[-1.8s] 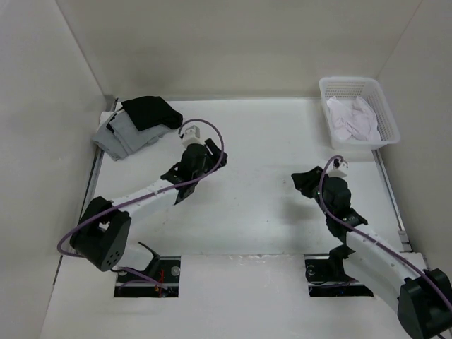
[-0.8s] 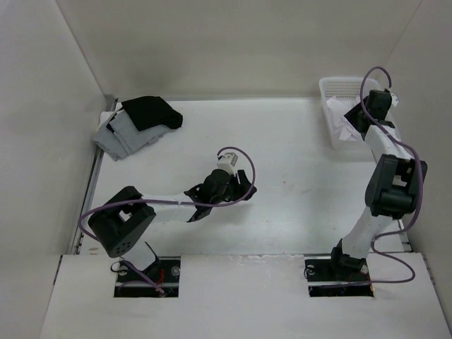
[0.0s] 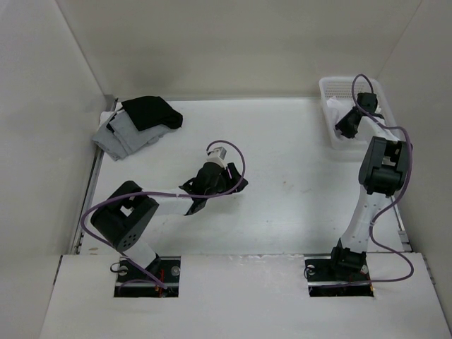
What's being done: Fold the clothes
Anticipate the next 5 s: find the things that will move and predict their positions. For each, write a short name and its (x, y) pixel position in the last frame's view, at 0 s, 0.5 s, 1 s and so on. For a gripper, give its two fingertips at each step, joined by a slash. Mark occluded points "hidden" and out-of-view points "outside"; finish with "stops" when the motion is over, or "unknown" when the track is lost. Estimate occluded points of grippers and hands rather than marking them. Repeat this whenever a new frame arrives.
white tank top: (353, 119) (353, 117) (334, 117) (301, 140) (267, 164) (237, 185) stops
robot's left gripper: (237, 183)/(247, 182) (237, 183)/(247, 182) (225, 167)/(234, 164) (182, 154)/(191, 148) (173, 163)/(182, 157) (205, 187)/(212, 185) (228, 211)/(235, 212) (225, 211)/(228, 212) (222, 206)/(224, 207) (221, 208)/(225, 208) (220, 213)/(225, 214)
robot's right gripper: (339, 130)/(342, 133) (353, 106)/(353, 106) (341, 71)/(341, 71) (318, 91)/(318, 91) (246, 90)/(246, 90) (263, 133)/(263, 133) (258, 185)/(261, 186) (252, 175)/(254, 176) (250, 175)/(253, 176) (252, 178)/(252, 178) (252, 170)/(252, 170)

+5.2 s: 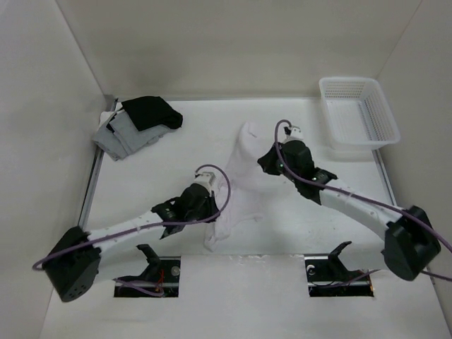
white tank top: (239, 186) (255, 213) (245, 224) (250, 226) (240, 182) (224, 149) (217, 157) (216, 177) (229, 174) (232, 176) (221, 172)
robot's left gripper: (217, 210)/(219, 211) (171, 152)/(173, 152) (176, 147)/(180, 146) (204, 211)/(214, 209) (212, 202)/(214, 201) (167, 90)/(169, 88) (163, 92)/(165, 91) (180, 104)/(182, 103) (212, 113)/(214, 111) (182, 114)/(184, 112) (186, 116)/(188, 114)
robot's right gripper: (259, 160)/(259, 160) (267, 152)/(267, 152) (274, 154)/(274, 154) (289, 170)/(289, 170) (280, 161)/(280, 161) (310, 160)/(310, 160) (271, 217)/(271, 217) (281, 198)/(281, 198) (263, 189)/(263, 189) (227, 165)/(233, 165) (225, 164)/(227, 165)

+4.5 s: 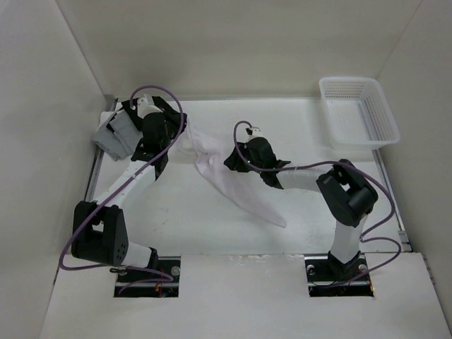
white tank top: (232, 177) (221, 172) (211, 168) (208, 177) (218, 182) (220, 181) (219, 190) (218, 198) (223, 193) (235, 182) (246, 171)
robot's left gripper: (183, 115)/(185, 114) (186, 115)/(188, 114) (185, 113)/(187, 111) (180, 106)/(182, 104) (194, 90)/(195, 88) (199, 90)/(201, 89) (201, 89)/(203, 87) (188, 119)/(196, 114) (208, 176)/(213, 175) (215, 215)/(220, 216) (214, 199)/(220, 200)
robot's right gripper: (225, 162)/(230, 163) (226, 164)/(226, 164) (225, 184)/(225, 184) (211, 234)/(214, 233) (234, 199)/(240, 199) (225, 210)/(225, 210) (221, 245)/(226, 240) (227, 180)/(235, 180) (225, 162)/(232, 166) (232, 153)/(232, 153) (263, 134)/(265, 137)

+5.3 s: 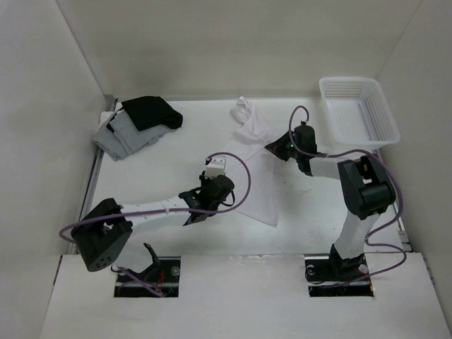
white tank top: (253, 165) (253, 165) (253, 165) (252, 165) (244, 172) (239, 176) (238, 177) (227, 163) (220, 162) (225, 169) (233, 107)
robot's left gripper: (213, 185)/(219, 186) (224, 179)/(230, 180) (222, 180)/(227, 182) (219, 179)/(221, 180) (191, 177)/(193, 176) (182, 193)/(184, 192) (183, 193)/(185, 192) (180, 165)/(182, 164) (104, 88)/(106, 87) (151, 91)/(153, 90) (156, 50)/(158, 48)
robot's right gripper: (266, 147)/(266, 147) (269, 160)/(271, 162) (268, 160)/(270, 162) (268, 164)/(270, 167) (272, 188)/(276, 190) (270, 228)/(277, 231) (266, 230)/(267, 231) (267, 201)/(267, 201) (358, 100)/(358, 100) (311, 94)/(311, 94) (293, 42)/(293, 42)

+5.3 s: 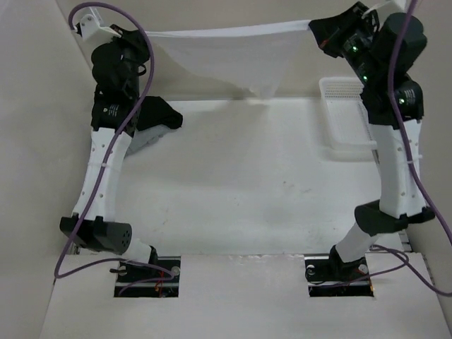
white tank top: (233, 55) (234, 142) (234, 149) (234, 154) (237, 150) (240, 145) (240, 145) (240, 145) (239, 146) (233, 169) (224, 202)
robot's left gripper: (138, 32)/(141, 30) (166, 151)/(169, 150) (173, 199)/(175, 198) (182, 135)/(184, 134) (191, 107)/(197, 103) (183, 170)/(190, 164) (187, 168)/(193, 162) (192, 167)/(196, 163) (193, 167)/(194, 166) (168, 147)/(169, 146) (177, 148)/(178, 146)
robot's right gripper: (312, 21)/(312, 21) (287, 168)/(287, 168) (271, 249)/(271, 249) (281, 151)/(281, 151) (281, 116)/(285, 119) (277, 167)/(279, 169) (278, 174)/(282, 177) (278, 175)/(281, 178) (278, 176)/(278, 176) (288, 178)/(288, 178) (281, 158)/(281, 158)

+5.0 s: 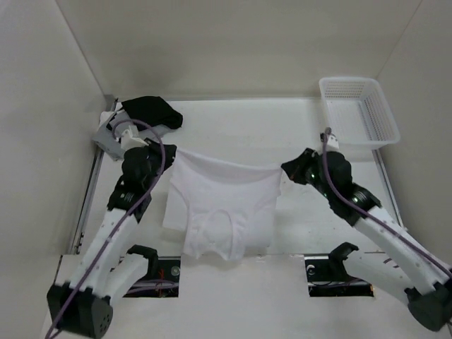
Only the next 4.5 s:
white tank top: (224, 203) (230, 181) (232, 184) (232, 189) (237, 190) (247, 186) (251, 185) (241, 188) stops
robot's left gripper: (173, 147)/(175, 145) (187, 135)/(188, 134) (180, 170)/(181, 168) (175, 190)/(180, 186) (174, 192)/(179, 187) (188, 187)/(193, 184) (194, 184)/(199, 180) (187, 183)/(191, 180) (189, 189)/(193, 186) (187, 188)/(193, 185)
robot's right gripper: (283, 164)/(283, 164) (277, 142)/(277, 142) (280, 183)/(280, 183) (279, 200)/(283, 202) (276, 193)/(277, 194) (292, 173)/(292, 173) (256, 166)/(256, 166) (213, 180)/(219, 180) (242, 186)/(242, 186) (284, 188)/(290, 190)

